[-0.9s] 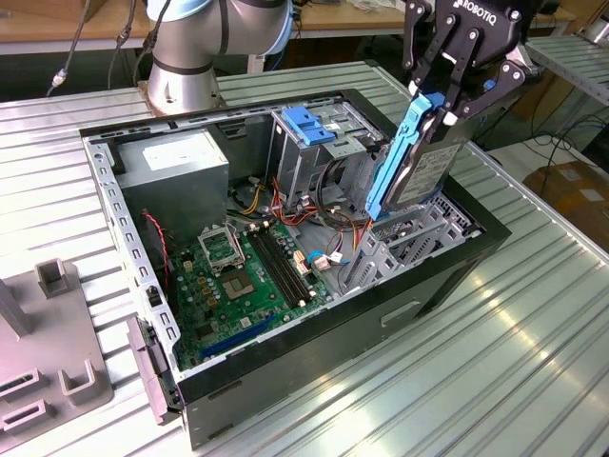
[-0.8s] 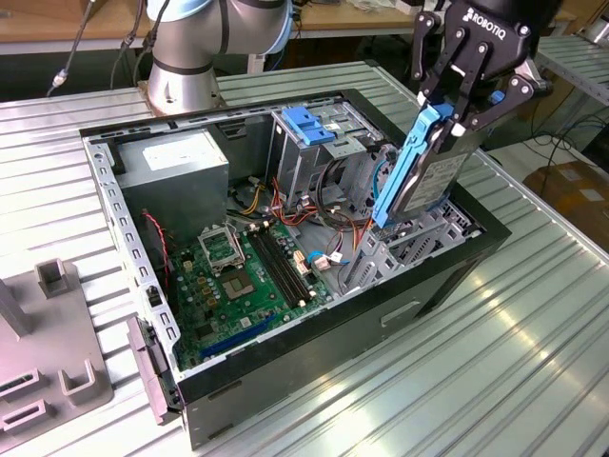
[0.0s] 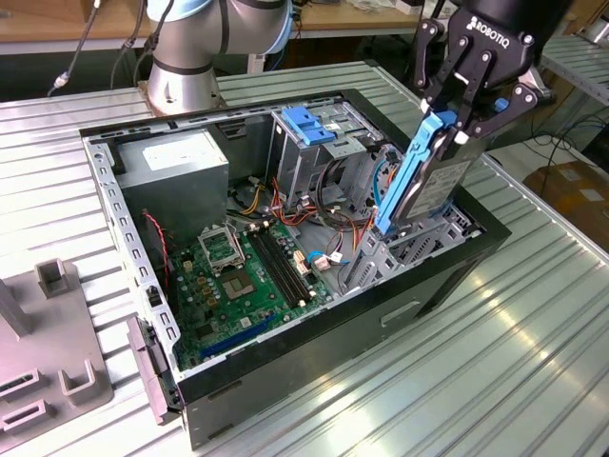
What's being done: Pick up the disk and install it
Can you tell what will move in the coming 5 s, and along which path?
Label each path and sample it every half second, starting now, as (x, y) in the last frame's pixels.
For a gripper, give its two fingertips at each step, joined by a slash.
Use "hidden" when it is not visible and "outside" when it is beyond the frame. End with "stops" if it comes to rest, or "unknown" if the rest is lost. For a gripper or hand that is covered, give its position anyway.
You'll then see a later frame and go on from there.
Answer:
gripper: (427, 137)/(445, 153) (427, 141)/(444, 158) (426, 143)/(443, 160) (427, 143)/(445, 159) (427, 143)/(445, 159) (426, 144)/(443, 161) (424, 145)/(442, 161) (423, 146)/(440, 162) (423, 146)/(441, 162) (423, 146)/(440, 163) (421, 150)/(439, 166)

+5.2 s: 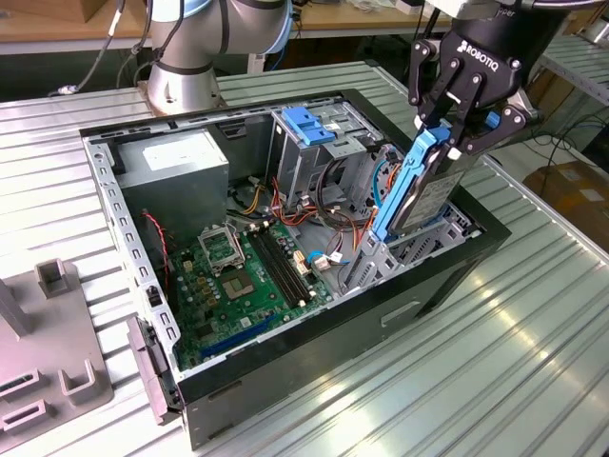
hard disk in blue caddy: (433, 179) (430, 184) (427, 189) (424, 193) (421, 198) (420, 200) (419, 201) (418, 202) (416, 205) (415, 208) (413, 210)
gripper: (420, 152)/(437, 168) (417, 158)/(434, 174) (415, 162)/(432, 178) (413, 166)/(429, 182) (410, 173)/(426, 189) (407, 178)/(423, 194) (407, 178)/(422, 194) (407, 178)/(422, 194) (405, 181)/(421, 196) (403, 184)/(419, 200) (401, 189)/(416, 205)

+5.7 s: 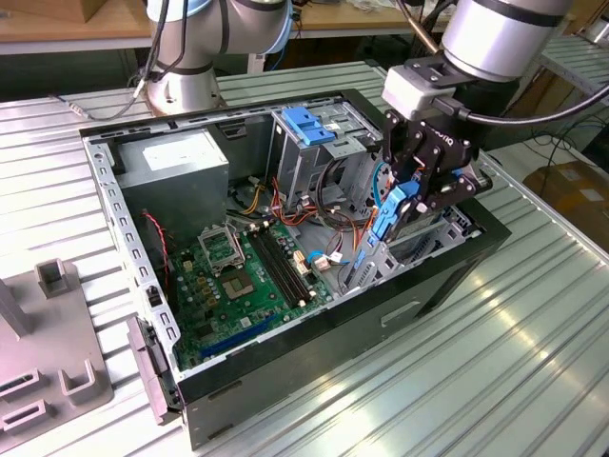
hard disk in blue caddy: (408, 220) (406, 224) (404, 226) (404, 227) (404, 227) (403, 228) (400, 233) (397, 238) (394, 243) stops
gripper: (396, 198)/(411, 213) (393, 204)/(407, 219) (391, 207)/(405, 222) (391, 207)/(405, 222) (391, 207)/(405, 223) (391, 208)/(405, 223) (390, 209)/(404, 225) (387, 205)/(408, 228) (387, 206)/(407, 228) (394, 215)/(399, 220) (396, 217)/(397, 218)

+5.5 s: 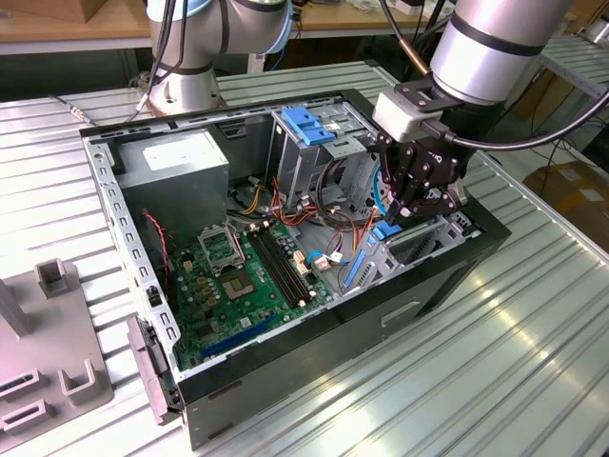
gripper: (396, 217)/(397, 218) (396, 217)/(397, 218) (397, 217)/(397, 217) (398, 215)/(398, 216) (403, 213)/(403, 214) (407, 211)/(407, 212) (411, 209)/(412, 210) (414, 208)/(415, 209) (415, 206)/(416, 207) stops

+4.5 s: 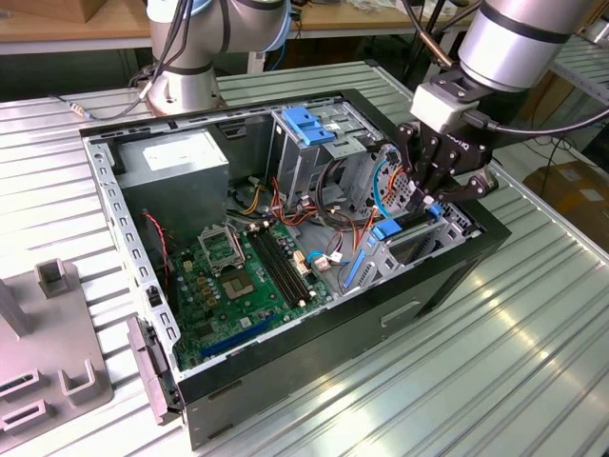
gripper: (416, 206)/(417, 206) (419, 204)/(420, 205) (423, 203)/(424, 203) (422, 200)/(428, 204) (420, 198)/(431, 206) (421, 197)/(432, 205) (421, 197)/(433, 205) (426, 195)/(438, 202) (430, 193)/(442, 200) (434, 192)/(446, 199) (437, 190)/(449, 196)

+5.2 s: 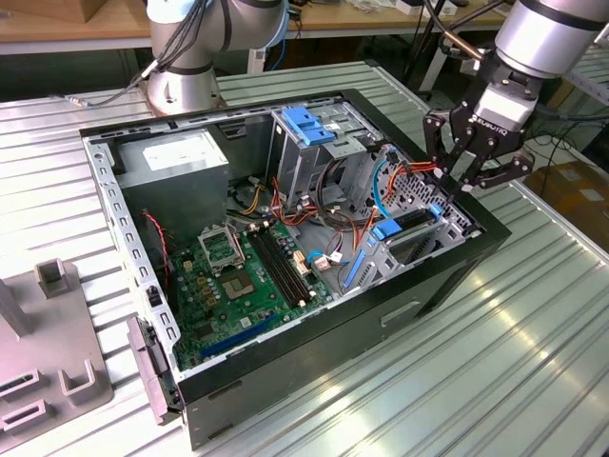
gripper: (438, 188)/(450, 195) (442, 184)/(454, 190) (446, 178)/(459, 184) (449, 177)/(461, 183) (451, 176)/(464, 181) stops

